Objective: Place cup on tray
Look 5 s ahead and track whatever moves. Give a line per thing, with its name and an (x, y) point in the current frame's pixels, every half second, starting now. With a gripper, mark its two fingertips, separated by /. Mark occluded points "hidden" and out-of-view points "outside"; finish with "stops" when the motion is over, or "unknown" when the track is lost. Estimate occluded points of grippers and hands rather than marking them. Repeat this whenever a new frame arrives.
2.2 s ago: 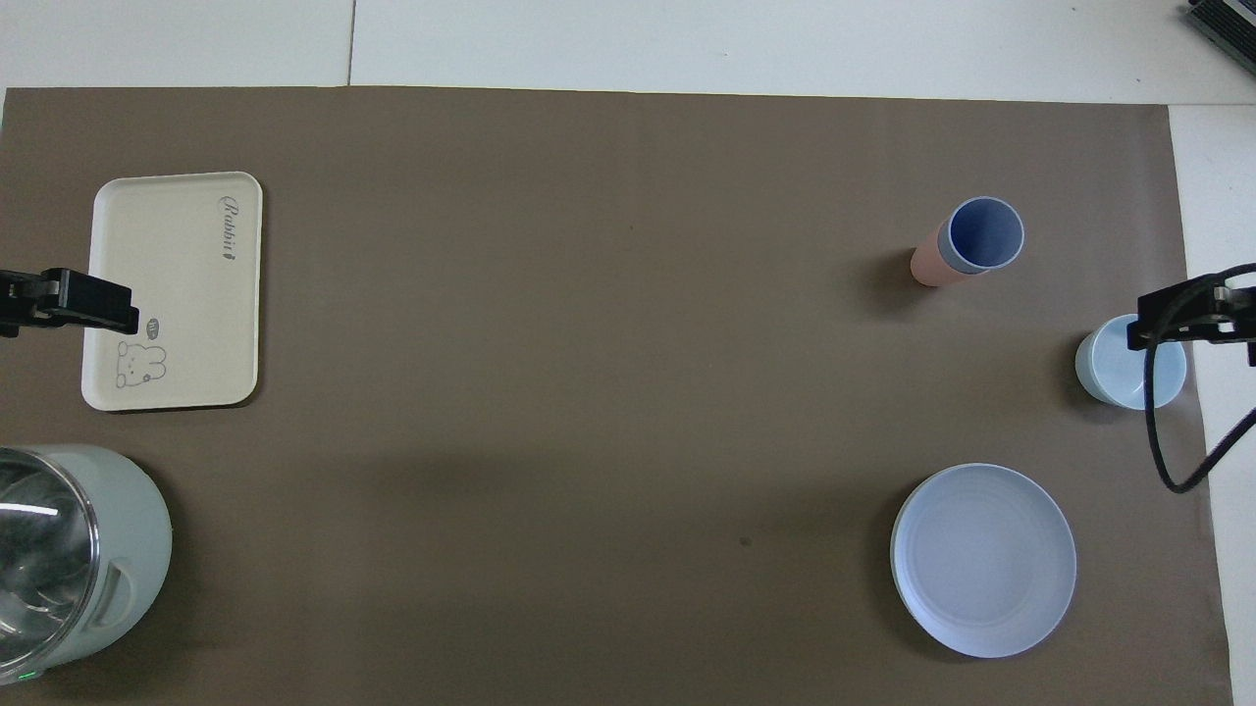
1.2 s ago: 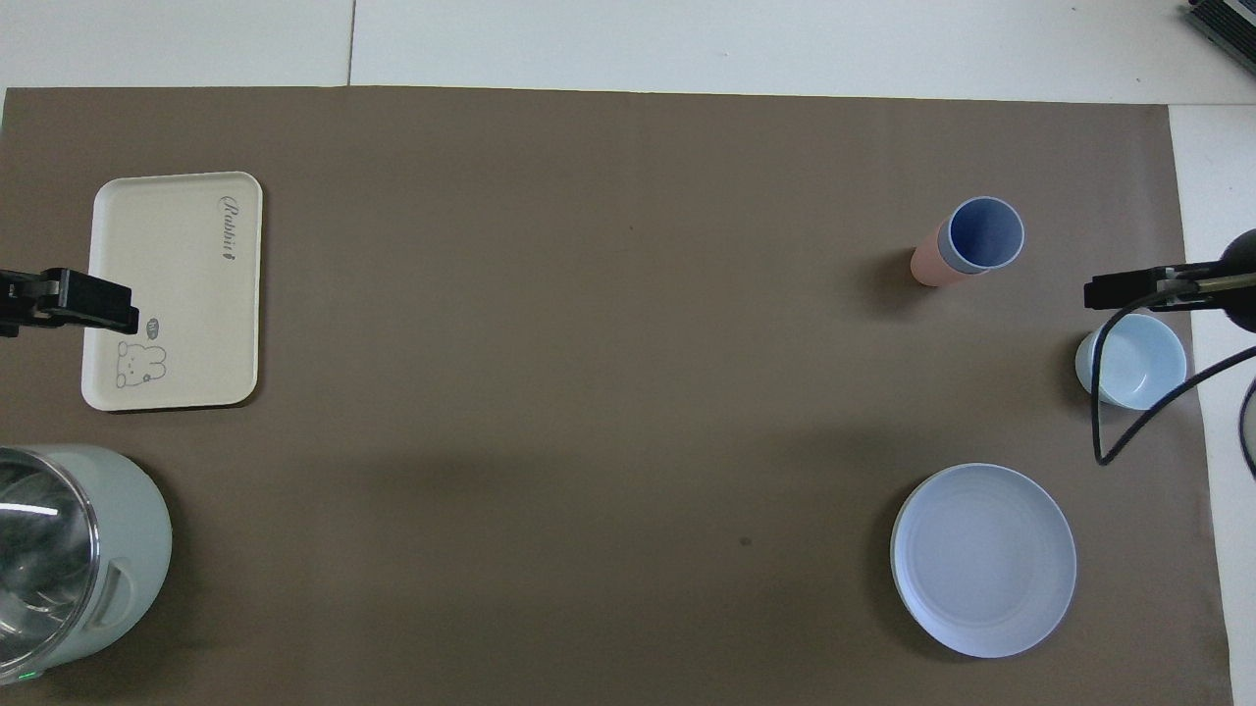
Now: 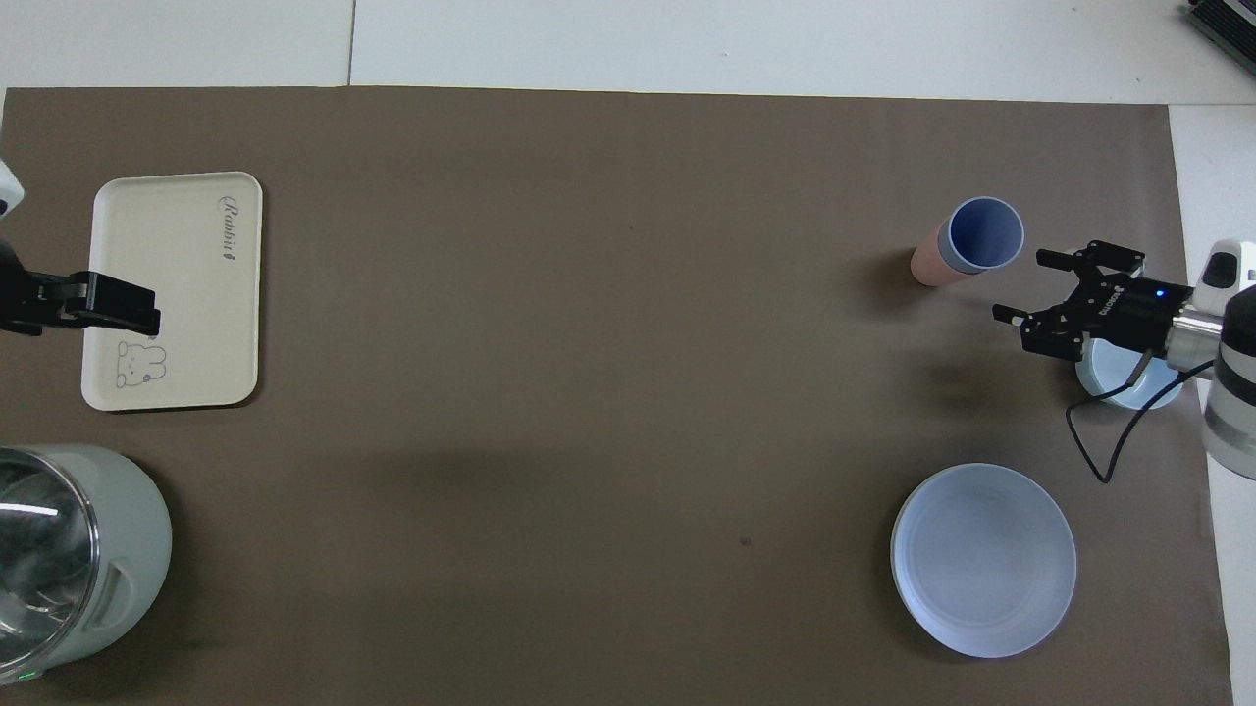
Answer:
blue cup: (971, 241) (971, 241) (971, 241) (971, 241) (971, 241) (974, 233) (999, 219) (946, 225) (840, 255) (778, 278) (777, 277)
pink cup: (958, 247) (958, 247) (958, 247) (958, 247) (958, 247) (960, 240) (987, 229) (944, 242) (853, 279) (801, 303) (801, 302)
robot's left gripper: (148, 321)/(37, 323) (154, 313)/(46, 314) (159, 293)/(51, 295) (161, 276)/(53, 278) (163, 272)/(56, 273) (177, 242)/(75, 254) (220, 234)/(120, 248) (305, 256)/(224, 275) (543, 188)/(496, 230) (671, 208)/(639, 234) (712, 233)/(683, 255)
robot's right gripper: (1038, 257)/(997, 308) (1001, 260)/(964, 307) (986, 241)/(948, 288) (987, 228)/(947, 275) (975, 223)/(935, 268) (966, 216)/(929, 259) (992, 199)/(954, 248) (971, 210)/(928, 266) (847, 249)/(799, 310) (813, 260)/(761, 322) (814, 260)/(761, 322)

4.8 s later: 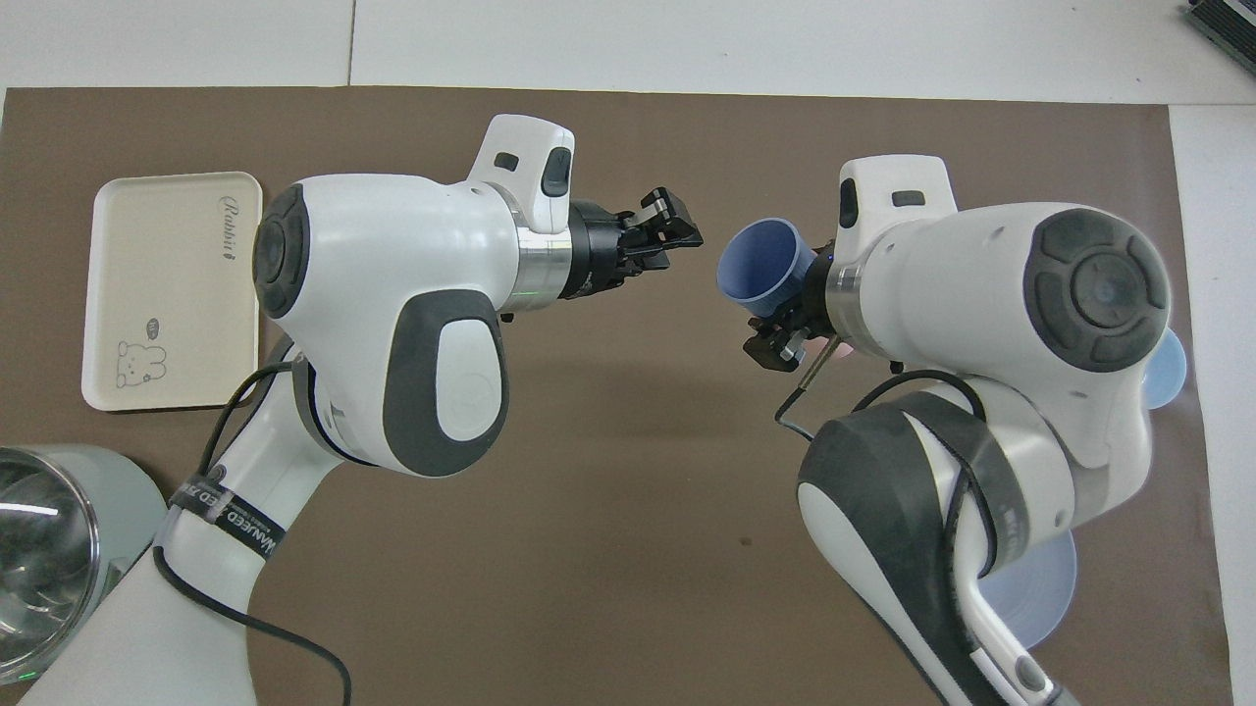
blue cup: (775, 277) (780, 278) (783, 277) (759, 261) (618, 185) (435, 160) (150, 190) (79, 228) (116, 239) (117, 248) (114, 237)
pink cup: (799, 302) (805, 302) (805, 302) (805, 302) (811, 296) (856, 255) (945, 199) (970, 210) (970, 238) (963, 244) (962, 245)
robot's left gripper: (696, 229)/(665, 251) (741, 248)/(714, 266) (756, 280)/(741, 288) (744, 275)/(736, 279) (553, 174)/(547, 178) (286, 147)/(279, 149) (69, 187)/(63, 187) (32, 224)/(26, 225) (76, 240)/(70, 241) (73, 248)/(68, 249) (77, 226)/(31, 234)
robot's right gripper: (814, 260)/(762, 322) (816, 262)/(764, 323) (821, 260)/(768, 321) (818, 261)/(766, 322) (825, 258)/(772, 318) (909, 196)/(849, 240) (963, 164)/(917, 205) (976, 184)/(933, 223) (981, 210)/(944, 249) (973, 214)/(935, 257) (1010, 185)/(963, 237)

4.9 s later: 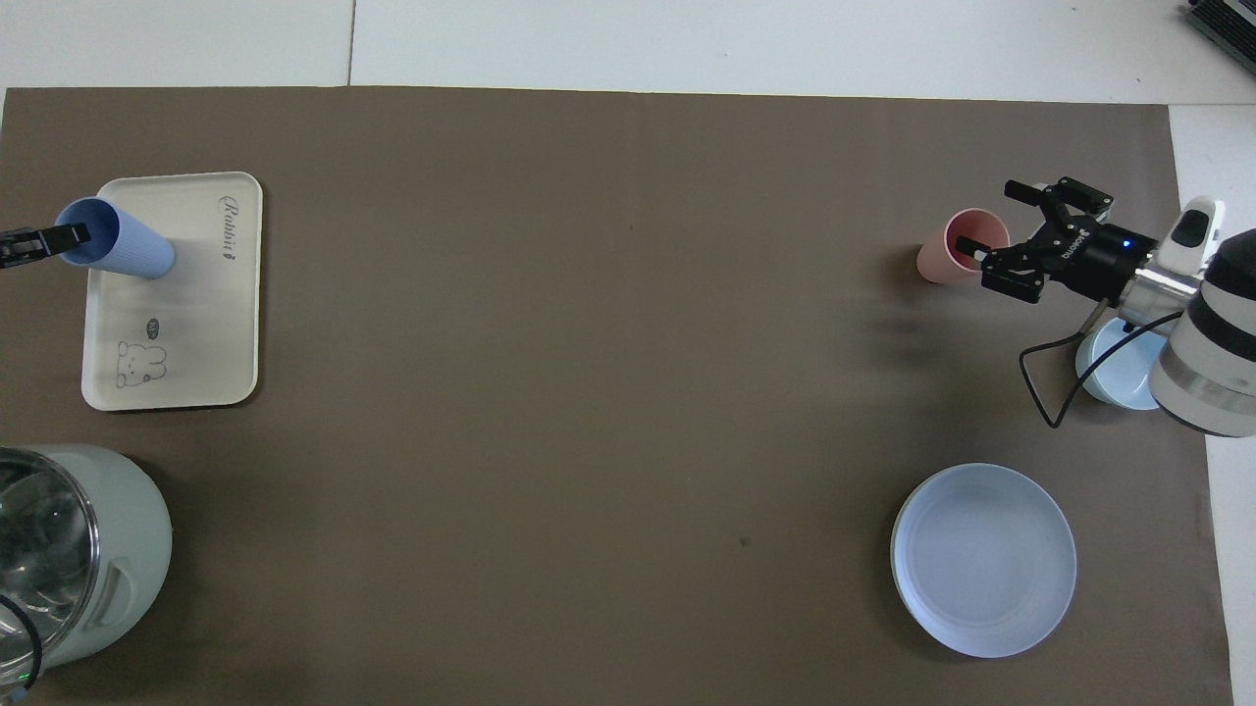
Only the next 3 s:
robot's left gripper: (75, 230)/(41, 237) (74, 203)/(21, 212) (61, 222)/outside (136, 286)/(26, 274) (144, 279)/(35, 272) (158, 291)/(52, 286) (156, 300)/(49, 296)
robot's right gripper: (1002, 189)/(956, 240) (1069, 193)/(1019, 251) (1127, 234)/(1059, 292) (1044, 308)/(955, 335) (1113, 341)/(1008, 355) (1189, 333)/(1074, 342) (1172, 333)/(1059, 343)

